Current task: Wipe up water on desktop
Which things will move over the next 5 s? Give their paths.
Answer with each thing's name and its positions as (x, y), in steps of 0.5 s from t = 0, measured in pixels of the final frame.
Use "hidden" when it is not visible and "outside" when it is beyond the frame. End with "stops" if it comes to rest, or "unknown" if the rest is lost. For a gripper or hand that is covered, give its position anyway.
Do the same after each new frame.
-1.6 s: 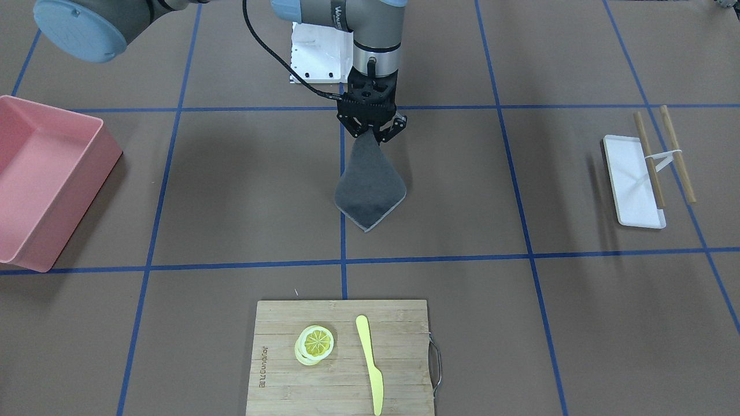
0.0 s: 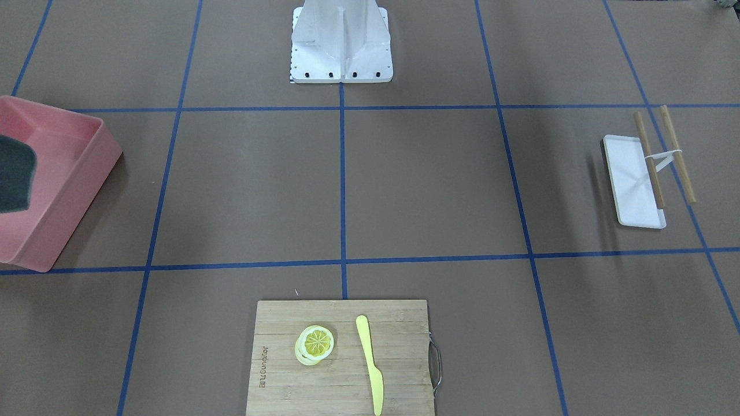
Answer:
dark gray cloth: (14, 173) (7, 189) (11, 205) (18, 221) stops

